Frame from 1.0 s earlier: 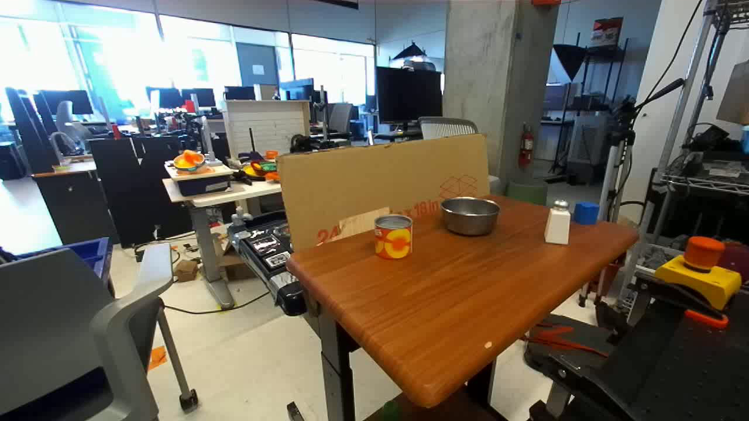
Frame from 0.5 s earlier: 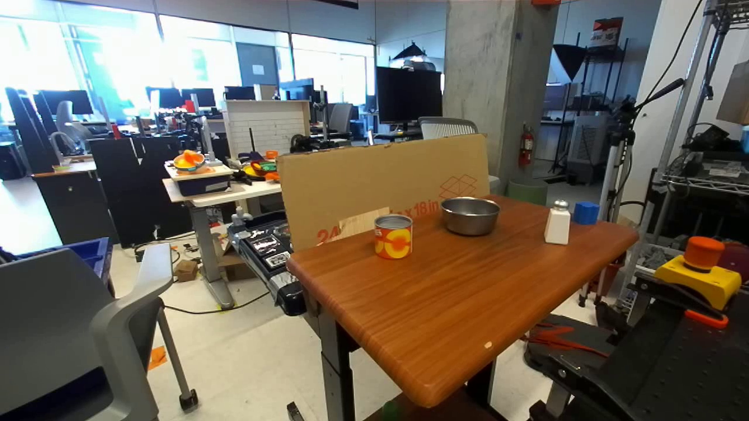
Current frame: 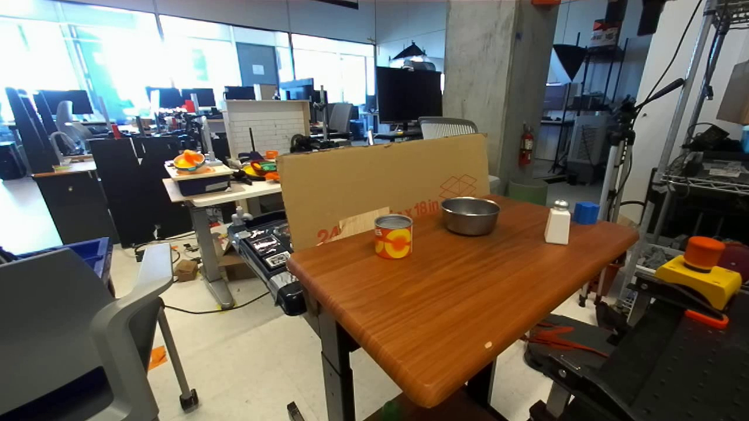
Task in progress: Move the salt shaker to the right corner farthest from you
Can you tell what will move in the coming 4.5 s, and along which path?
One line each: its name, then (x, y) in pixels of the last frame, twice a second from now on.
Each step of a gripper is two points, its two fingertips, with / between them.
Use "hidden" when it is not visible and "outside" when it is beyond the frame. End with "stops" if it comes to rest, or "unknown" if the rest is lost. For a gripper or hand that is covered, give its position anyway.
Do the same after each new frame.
white salt shaker: (558, 223) (558, 223) (558, 223) (558, 223) (560, 209) (557, 177) (552, 138) (519, 165) (505, 179) (502, 186)
gripper: (647, 36)/(616, 27) (616, 144)/(574, 148) (592, 190)/(547, 198) (577, 212)/(536, 220) (566, 215)/(550, 219) (569, 148)/(556, 150) (554, 137)/(547, 138) (517, 167)/(509, 169) (503, 187)/(495, 190) (502, 181)/(487, 186)

